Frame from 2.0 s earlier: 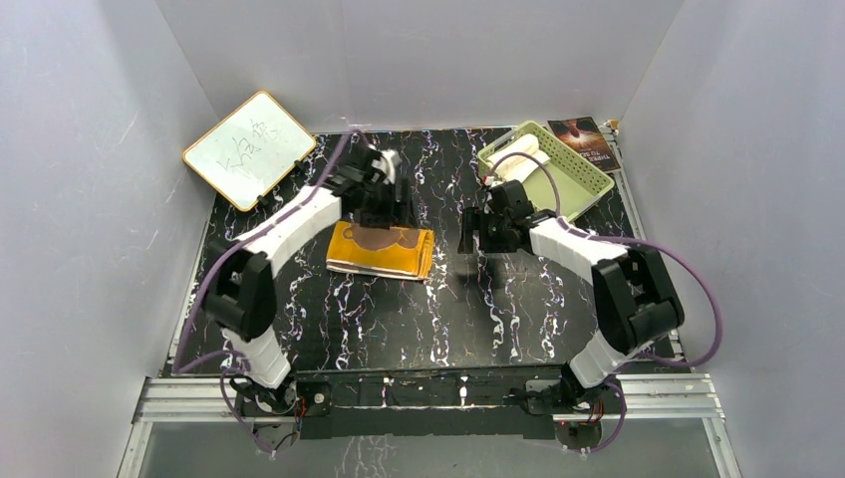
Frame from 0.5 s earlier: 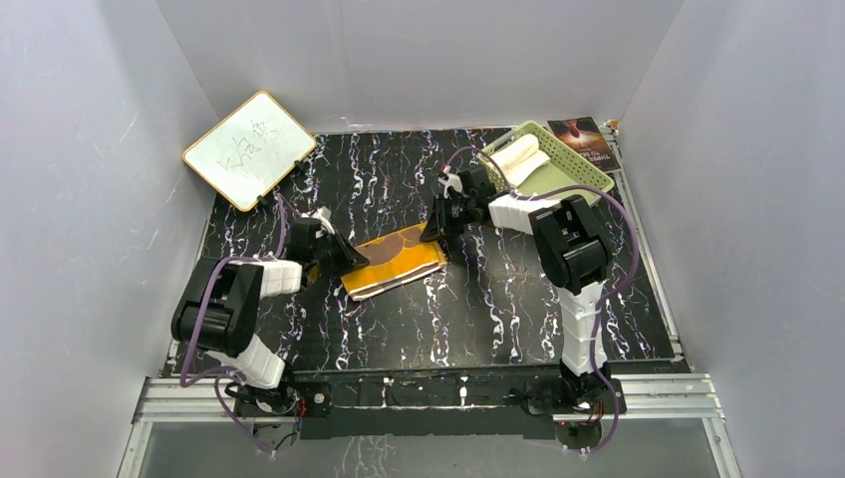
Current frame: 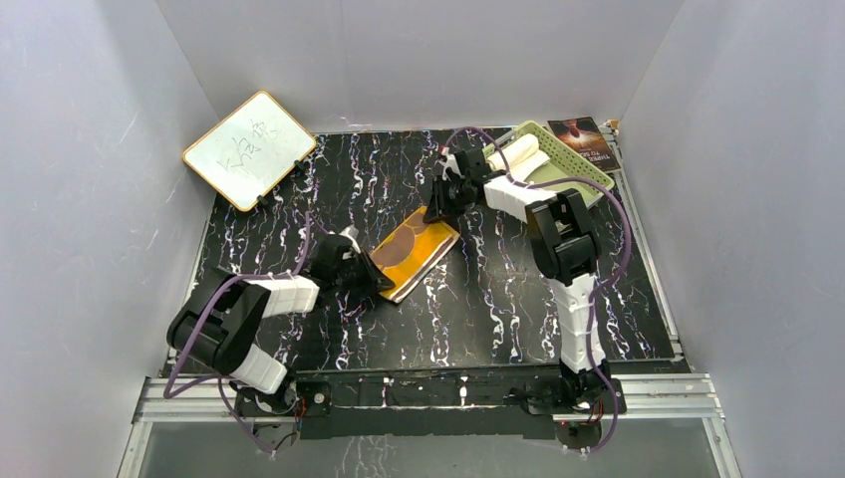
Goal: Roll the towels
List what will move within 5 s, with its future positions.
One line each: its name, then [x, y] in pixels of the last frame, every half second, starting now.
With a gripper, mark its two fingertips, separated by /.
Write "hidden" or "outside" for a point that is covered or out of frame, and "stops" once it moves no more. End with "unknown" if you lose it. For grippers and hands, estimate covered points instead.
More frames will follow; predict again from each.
robot's left gripper: [392, 284]/[393, 283] [430, 282]/[431, 282] [423, 289]/[427, 288] [354, 196]/[365, 191] [343, 226]/[353, 219] [342, 240]/[352, 233] [338, 243]/[348, 236] [340, 252]/[349, 244] [345, 255]/[353, 247] [375, 277]/[376, 277] [398, 292]/[398, 291]
robot's right gripper: [426, 219]/[431, 220] [398, 207]/[404, 207] [391, 207]/[401, 205] [399, 189]/[423, 175] [419, 300]/[424, 267] [406, 294]/[407, 271] [401, 283]/[401, 276] [397, 285]/[397, 282] [392, 303]/[394, 302] [396, 298]/[397, 299] [397, 291]/[398, 291]

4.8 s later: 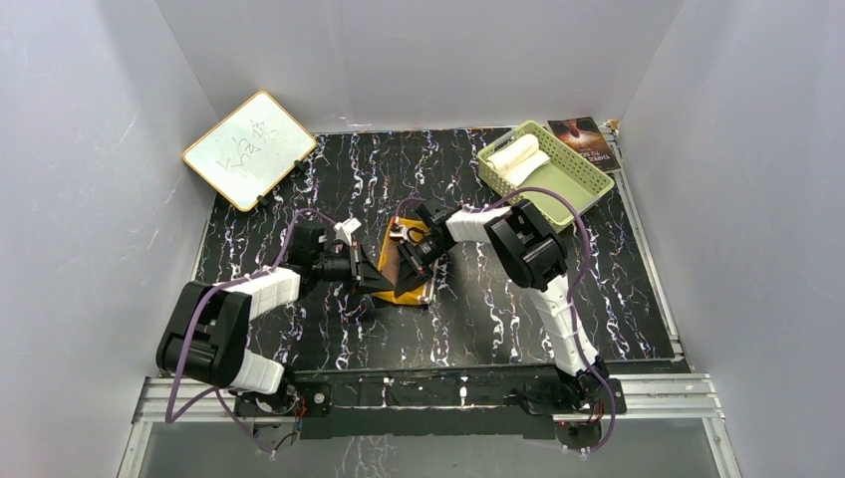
orange patterned towel: [407, 261] [411, 256] [413, 252] [414, 261] [416, 269] [415, 267] [416, 264] [419, 260] [421, 258] stops
robot's left gripper: [394, 287]/[394, 287] [394, 292]/[395, 291] [389, 277]/[390, 276] [377, 247]/[378, 246] [378, 245]/[379, 245] [378, 249]/[378, 249] [378, 250]/[379, 250] [392, 262]/[393, 262] [402, 281]/[402, 280] stops
robot's right gripper: [396, 295]/[397, 296] [398, 289]/[399, 290] [401, 286]/[402, 287] [404, 293]/[405, 294] [405, 303]/[406, 303] [403, 294]/[404, 294] [405, 283]/[406, 283] [409, 280]/[410, 280] [410, 279]/[411, 279] [412, 254]/[417, 253] [401, 276]/[402, 275]

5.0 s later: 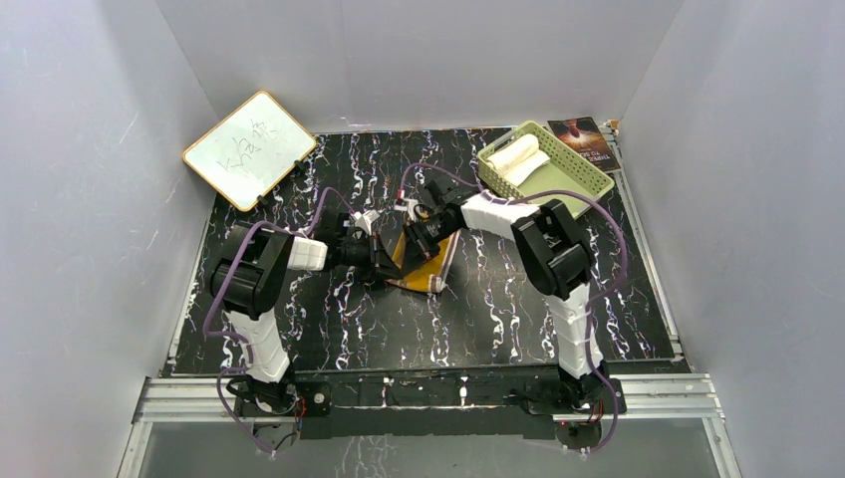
orange patterned towel: [425, 254] [425, 254] [425, 249] [421, 244] [415, 247] [415, 247] [401, 253] [390, 260] [383, 265] stops
robot's left gripper: [402, 275]/[402, 275] [402, 276]/[402, 276] [398, 259]/[399, 259] [402, 242]/[403, 242] [415, 203]/[416, 203] [430, 233]/[431, 233] [405, 240]/[405, 239] [393, 246]/[393, 246] [377, 248]/[383, 244] [348, 226]/[356, 220] [342, 236]/[350, 231]
robot's right gripper: [401, 273]/[402, 272] [420, 290]/[421, 290] [425, 291]/[426, 291] [430, 285]/[433, 285] [435, 244]/[443, 242] [437, 248]/[445, 245] [432, 256]/[440, 252] [402, 294]/[406, 272] [384, 312]/[380, 292] [379, 317]/[375, 302] [381, 308]/[381, 305]

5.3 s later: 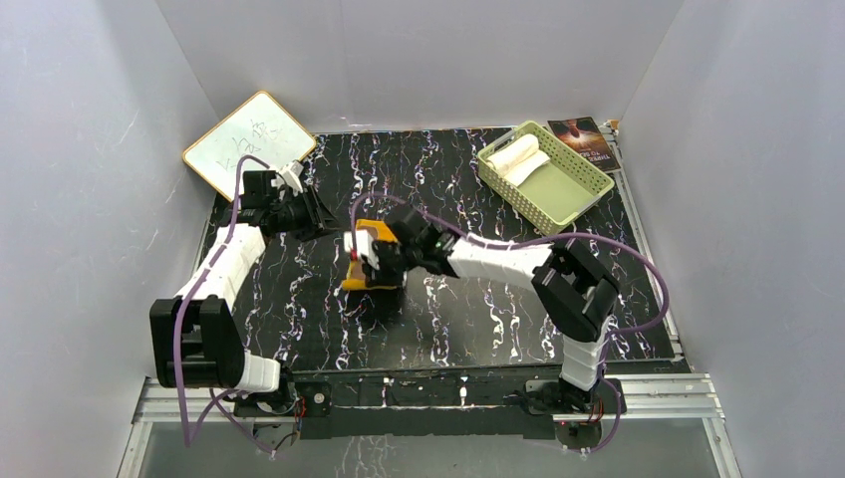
robot's left gripper: [334, 230]/[343, 226] [339, 231]/[347, 227] [348, 247]/[351, 245] [362, 269]/[363, 268] [365, 284]/[366, 284] stops
robot's right gripper: [366, 285]/[366, 282] [366, 274]/[366, 272] [371, 272]/[372, 270] [376, 276]/[376, 276] [376, 276]/[377, 274] [376, 245]/[377, 244] [374, 264]/[375, 263] [393, 284]/[394, 283] [420, 246]/[421, 245] [394, 306]/[396, 281] [390, 295]/[391, 273]

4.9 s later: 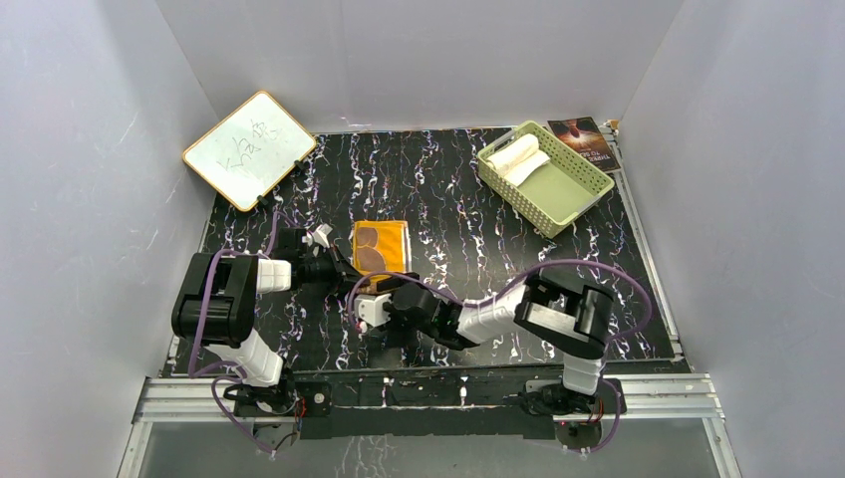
robot's left gripper: [369, 282]/[369, 282] [369, 282]/[370, 281] [369, 281]/[369, 280] [325, 223]/[330, 219] [321, 236]/[326, 232] [326, 243]/[330, 239] [342, 252]/[344, 250] [360, 268]/[362, 267] [361, 259]/[362, 258] stops
robot's right gripper: [393, 296]/[393, 274] [384, 290]/[384, 280] [382, 285]/[382, 283] [365, 296]/[366, 294] [359, 288]/[360, 288] [367, 277]/[368, 277] [373, 278]/[375, 279] [375, 275]/[376, 276] [382, 248]/[392, 246] [369, 282]/[373, 258] [373, 285]/[374, 268]

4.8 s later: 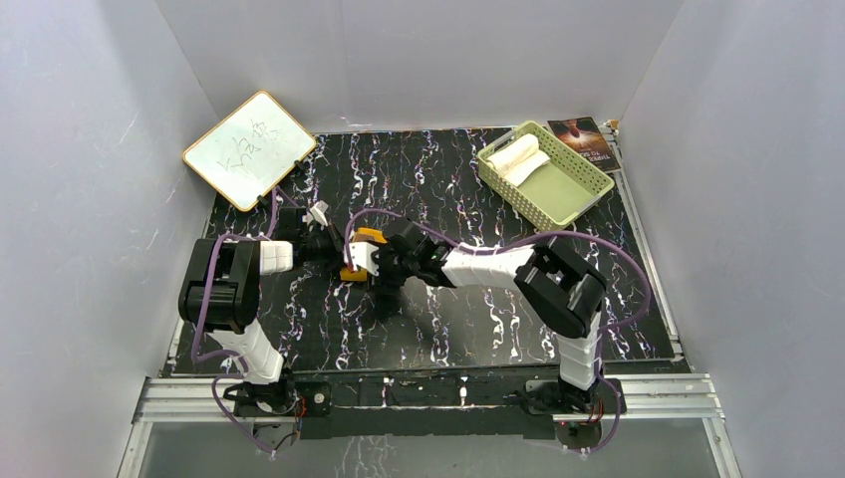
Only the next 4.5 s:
orange patterned towel: [372, 259] [372, 259] [379, 284] [378, 280] [378, 278] [378, 274] [377, 272] [376, 269] [375, 266] [390, 214]
robot's left gripper: [362, 259]/[363, 258] [362, 259]/[363, 258] [328, 252]/[333, 248] [356, 262]/[359, 261] [364, 274]/[366, 273] [366, 270]/[368, 268] [368, 269]/[370, 268] [369, 269]/[371, 268] [356, 256]/[362, 252] [334, 271]/[338, 265]
robot's right gripper: [373, 287]/[374, 264] [376, 274]/[377, 270] [381, 295]/[382, 292] [388, 280]/[388, 280] [384, 278]/[385, 278] [385, 260]/[394, 255] [377, 264]/[382, 244] [382, 289]/[382, 266] [382, 281]/[382, 258] [392, 207]/[398, 188]

